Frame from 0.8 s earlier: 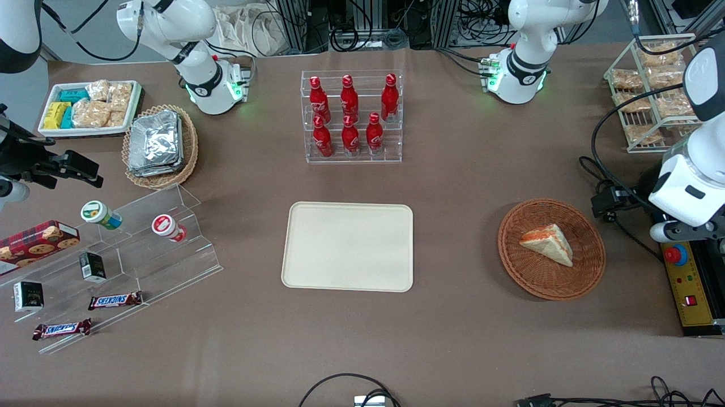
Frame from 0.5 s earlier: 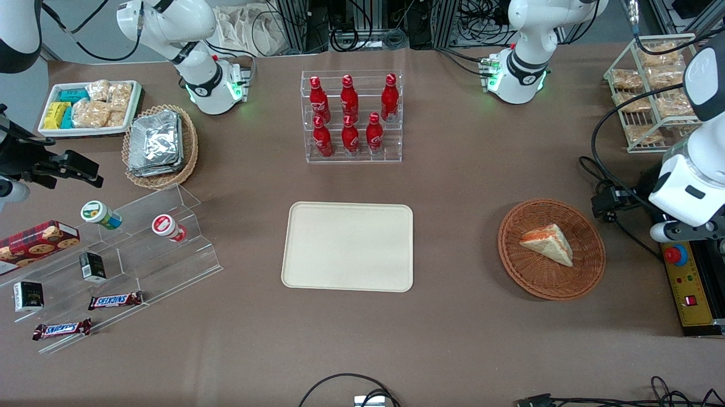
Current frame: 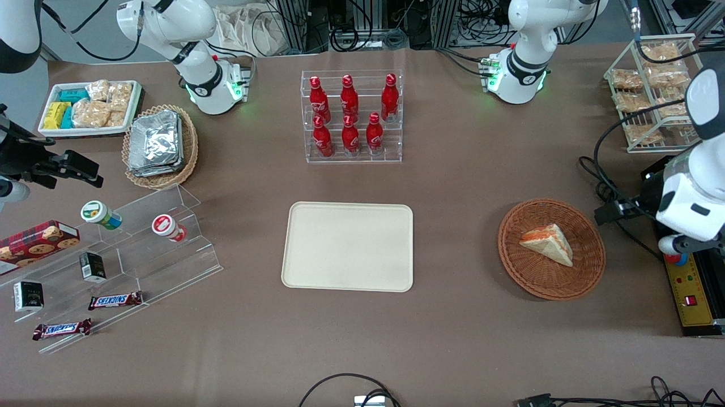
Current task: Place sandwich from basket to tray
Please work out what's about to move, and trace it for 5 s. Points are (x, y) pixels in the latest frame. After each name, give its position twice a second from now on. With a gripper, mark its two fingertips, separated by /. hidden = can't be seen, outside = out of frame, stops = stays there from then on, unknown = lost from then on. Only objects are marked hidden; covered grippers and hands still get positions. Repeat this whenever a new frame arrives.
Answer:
triangular sandwich: (548, 243) (548, 243) (548, 243) (548, 243) (548, 243) (565, 241) (536, 242) (452, 243) (407, 247) (400, 251) (401, 252)
gripper: (599, 222)/(641, 210) (576, 251)/(601, 225) (550, 248)/(567, 222) (548, 246)/(563, 223) (547, 241)/(553, 232) (564, 233)/(569, 227) (554, 229)/(561, 229) (445, 213)/(451, 215) (409, 233)/(414, 234) (401, 237)/(406, 238) (396, 242)/(411, 243)

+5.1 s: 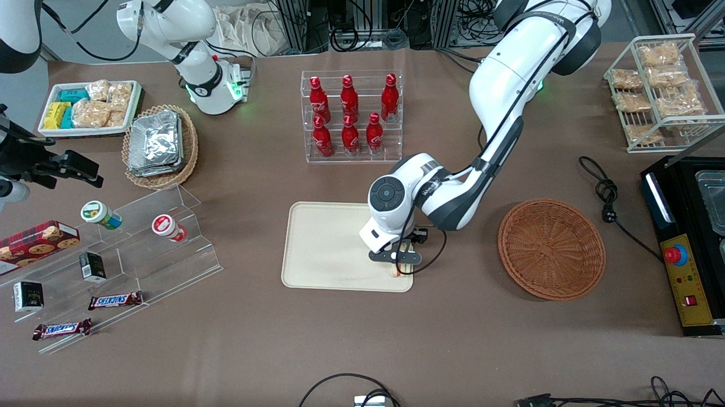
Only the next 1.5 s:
gripper: (395, 242)/(412, 243) (386, 246)/(418, 247) (464, 259)/(506, 257) (555, 232)/(601, 227)

